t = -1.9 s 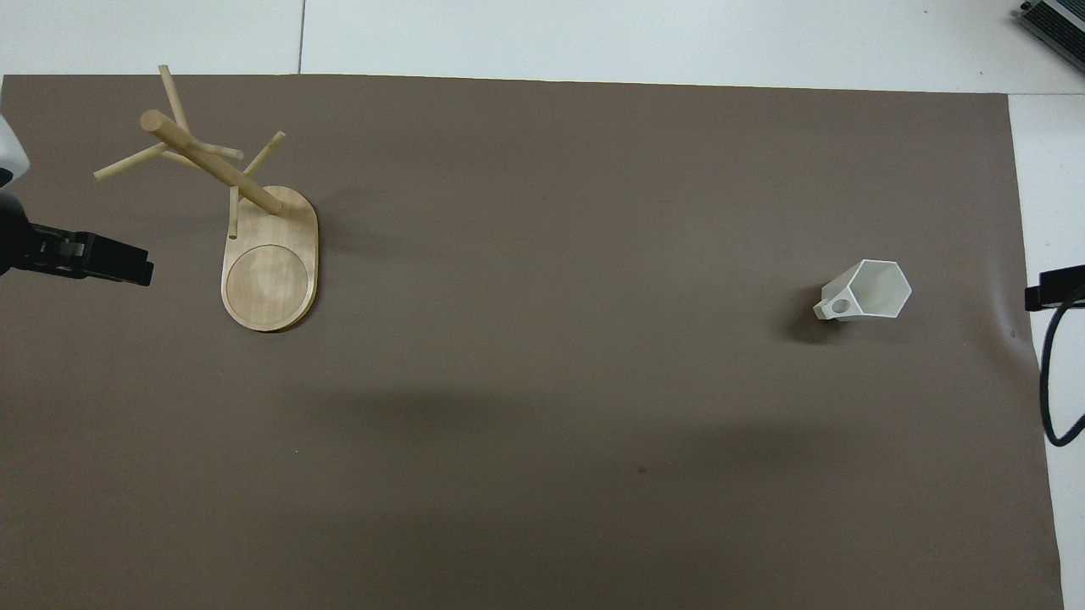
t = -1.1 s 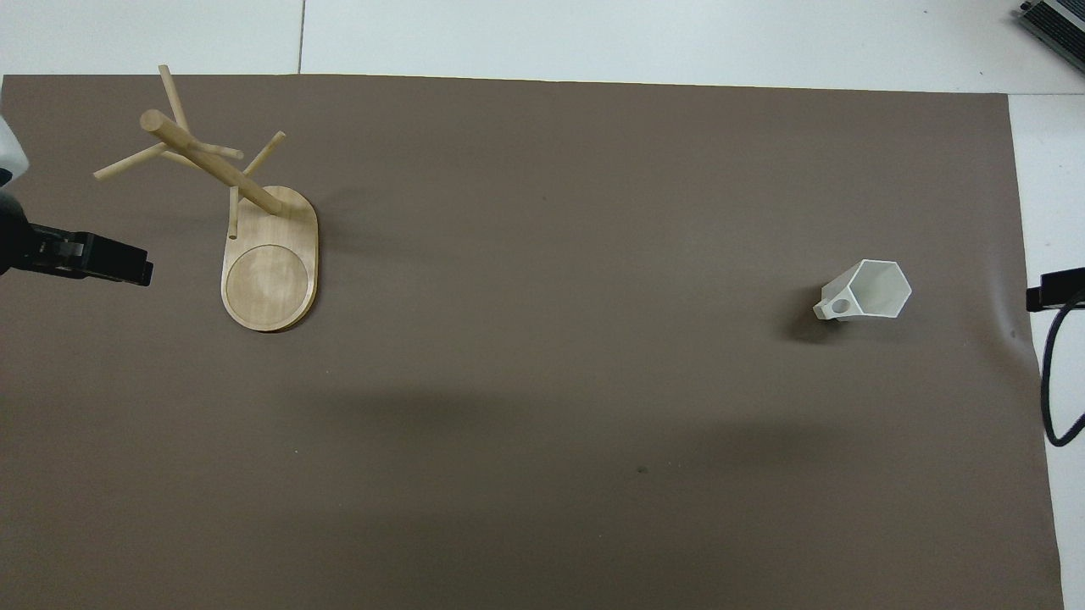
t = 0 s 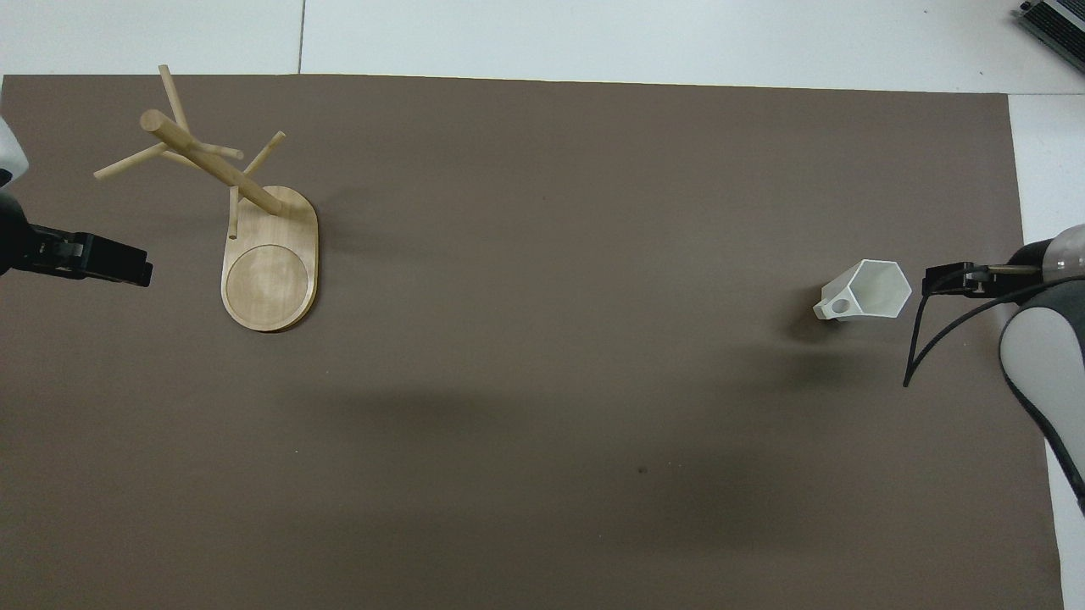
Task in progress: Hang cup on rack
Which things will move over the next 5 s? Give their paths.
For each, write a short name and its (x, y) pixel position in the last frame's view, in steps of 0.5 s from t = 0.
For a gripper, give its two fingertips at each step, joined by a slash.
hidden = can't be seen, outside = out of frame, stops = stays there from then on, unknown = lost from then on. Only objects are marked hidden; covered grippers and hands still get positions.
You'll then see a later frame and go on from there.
white hexagonal cup: (866, 291) (866, 291) (866, 291) (864, 287) (865, 281) (875, 260) (881, 217) (801, 228) (692, 270) (558, 294) (444, 274)
robot's left gripper: (131, 270)/(33, 258) (130, 270)/(33, 258) (130, 270)/(33, 258) (130, 270)/(33, 258) (130, 271)/(32, 260) (138, 279)/(42, 268) (139, 282)/(43, 271) (156, 276)/(63, 267) (215, 226)/(143, 266) (235, 183)/(200, 267) (312, 239)/(280, 325)
robot's right gripper: (1003, 294)/(929, 287) (956, 279)/(890, 271) (930, 278)/(867, 271) (909, 282)/(873, 278) (888, 281)/(886, 280) (901, 269)/(899, 269) (926, 218)/(924, 218) (850, 230)/(848, 230) (710, 268)/(708, 268) (592, 303)/(589, 303) (472, 292)/(469, 290)

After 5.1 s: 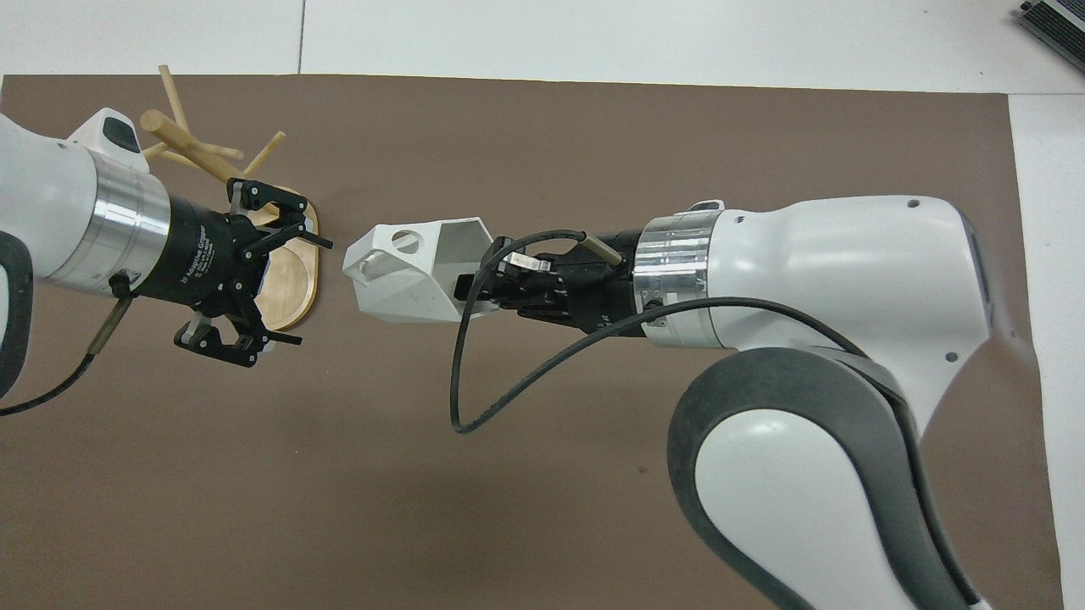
white hexagonal cup: (422, 269) (401, 267) (388, 280) (385, 283) (385, 283) (385, 287) (380, 284) (368, 254) (348, 220) (326, 199) (302, 182)
robot's left gripper: (314, 244)/(285, 331) (329, 252)/(311, 344) (341, 255)/(326, 348) (347, 263)/(334, 355) (352, 263)/(345, 349) (354, 270)/(350, 335) (352, 270)/(348, 335) (339, 244)/(346, 306) (307, 218)/(325, 274) (295, 210)/(321, 254) (267, 203)/(300, 236)
robot's right gripper: (462, 290)/(460, 288) (438, 287)/(436, 286) (426, 299)/(424, 298) (425, 302)/(422, 301) (424, 303)/(422, 302) (425, 306)/(422, 304) (433, 299)/(420, 292) (459, 304)/(411, 276) (507, 294)/(439, 265) (645, 301)/(570, 303) (869, 269)/(801, 280)

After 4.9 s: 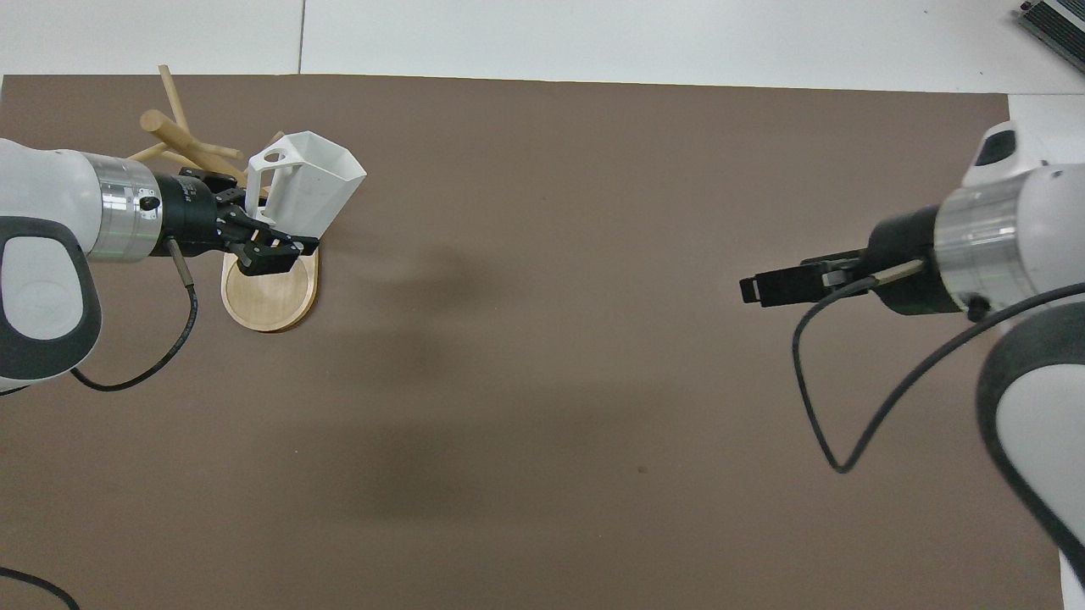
white hexagonal cup: (309, 185) (283, 173) (265, 167) (253, 173) (247, 172) stops
robot's left gripper: (272, 205)/(304, 240) (247, 195)/(283, 223) (234, 196)/(273, 217) (221, 202)/(261, 220) (194, 207)/(247, 243) (175, 208)/(204, 279) (190, 232)/(163, 312) (196, 257)/(127, 307) (164, 268)/(73, 279) (143, 268)/(43, 263) (134, 287)/(30, 279)
robot's right gripper: (818, 276)/(748, 289) (1017, 266)/(932, 278) outside/(988, 310) (1062, 343)/(957, 358) (999, 350)/(899, 371) (1019, 332)/(918, 349) (1045, 315)/(943, 329) (1055, 314)/(952, 326) stops

